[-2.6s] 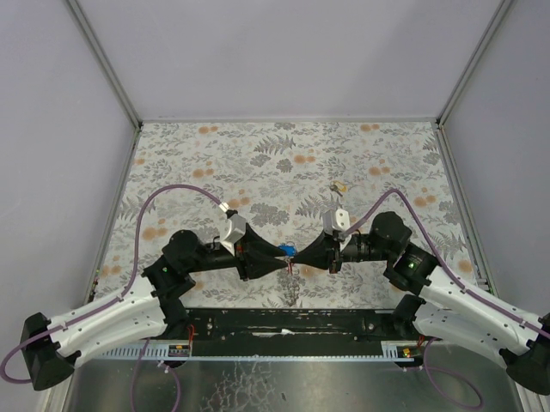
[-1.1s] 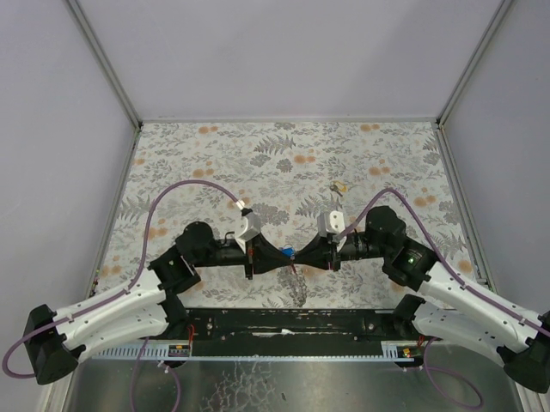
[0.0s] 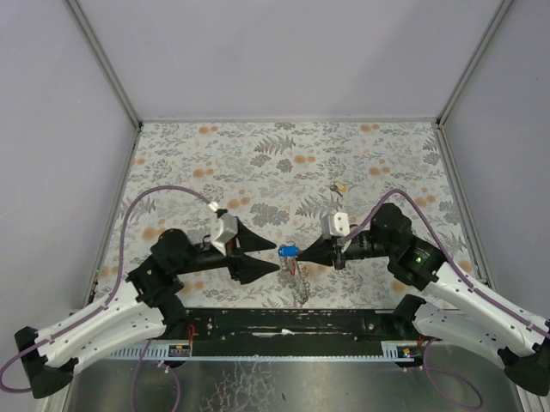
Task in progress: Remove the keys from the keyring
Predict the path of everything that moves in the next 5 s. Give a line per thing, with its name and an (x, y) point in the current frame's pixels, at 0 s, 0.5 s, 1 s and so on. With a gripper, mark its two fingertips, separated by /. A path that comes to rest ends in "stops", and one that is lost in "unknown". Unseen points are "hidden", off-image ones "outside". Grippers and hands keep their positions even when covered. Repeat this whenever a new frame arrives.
large metal keyring with blue and red tags: (297, 277) (297, 272) (298, 270) (298, 269) (298, 269) (298, 268) (298, 270) (298, 267) (299, 247) (300, 227) (299, 215)
silver key with red tag: (292, 268) (296, 259) (296, 256) (297, 257) (297, 257) (296, 257) (296, 257) (296, 253) (296, 233) (297, 213) (299, 202)
robot's left gripper: (278, 249)/(281, 267) (283, 244)/(286, 259) (290, 240)/(293, 253) (292, 244)/(293, 255) (279, 244)/(280, 257) (292, 255)/(292, 267) (291, 246)/(293, 258) (293, 249)/(294, 254) (294, 243)/(294, 244) (289, 206)/(289, 206) (299, 205)/(299, 205)
robot's right gripper: (296, 256)/(296, 256) (299, 243)/(299, 243) (299, 244)/(299, 244) (298, 245)/(298, 245) (298, 244)/(298, 244) (298, 246)/(298, 246) (298, 247)/(298, 247) (297, 248)/(297, 248) (297, 241)/(297, 241) (299, 201)/(299, 201) (301, 185)/(301, 185)

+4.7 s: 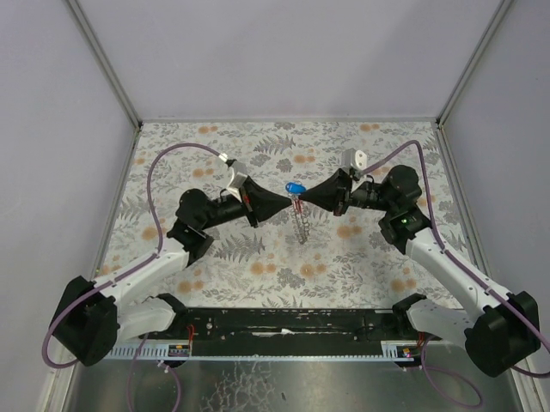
large metal keyring with blue and red tags: (300, 219) (299, 214) (304, 234) (302, 237) (305, 238) (308, 236) (308, 234) (309, 233) (310, 234) (309, 236) (304, 243)
silver key with red tag: (297, 205) (300, 201) (302, 220) (304, 222) (306, 223) (306, 223) (305, 222) (304, 221) (304, 222) (304, 224) (304, 229)
robot's left gripper: (292, 200)/(292, 201) (295, 208)/(295, 210) (286, 212)/(287, 221) (300, 205)/(303, 213) (304, 209)/(305, 213) (306, 213)/(306, 213) (306, 210)/(306, 211) (306, 211)/(307, 212) (307, 214)/(307, 214) (305, 219)/(305, 219) (291, 202)/(296, 219)
robot's right gripper: (300, 194)/(300, 194) (302, 187)/(302, 187) (306, 206)/(306, 206) (306, 211)/(306, 211) (306, 210)/(306, 210) (306, 211)/(306, 211) (307, 208)/(307, 207) (306, 209)/(305, 207) (306, 212)/(306, 210) (304, 217)/(304, 217) (303, 216)/(303, 216)

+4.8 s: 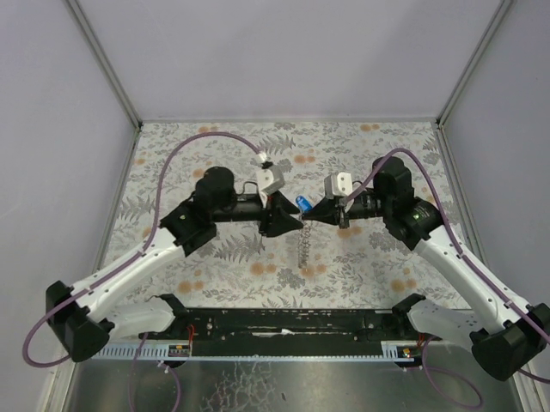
robot's left gripper: (300, 211)/(304, 223) (282, 204)/(287, 218) (294, 204)/(297, 214) (291, 209)/(292, 217) (299, 214)/(299, 222) (301, 210)/(302, 218) (303, 210)/(304, 218) (298, 213)/(299, 224) (301, 218)/(302, 225) (301, 219)/(301, 220) (302, 217)/(302, 218)

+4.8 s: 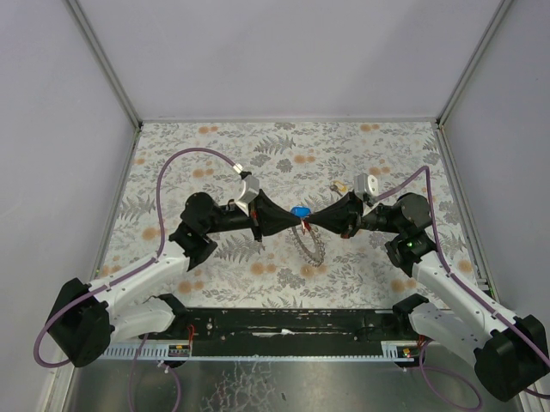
large metal keyring with blue and red tags: (308, 240) (307, 237) (308, 233) (324, 211) (338, 201) (317, 203) (278, 198) (270, 223) (276, 226) stops
silver key with red tag: (303, 227) (302, 227) (298, 223) (307, 211) (338, 201) (352, 201) stops
robot's left gripper: (301, 219)/(302, 219) (300, 221)/(300, 221) (295, 217)/(295, 217) (298, 207)/(298, 207) (323, 182)/(331, 182) (256, 160)/(275, 161) (210, 193)/(232, 195) (207, 206)/(228, 205) (200, 189)/(226, 187) (189, 148)/(216, 150) (186, 149)/(212, 156)
robot's right gripper: (306, 217)/(306, 217) (307, 212)/(307, 212) (308, 208)/(308, 208) (328, 181)/(328, 181) (345, 177)/(345, 177) (345, 186)/(345, 186) (283, 179)/(283, 179) (288, 212)/(288, 212) (299, 204)/(310, 183) (339, 142)/(369, 123) (357, 141)/(390, 126)

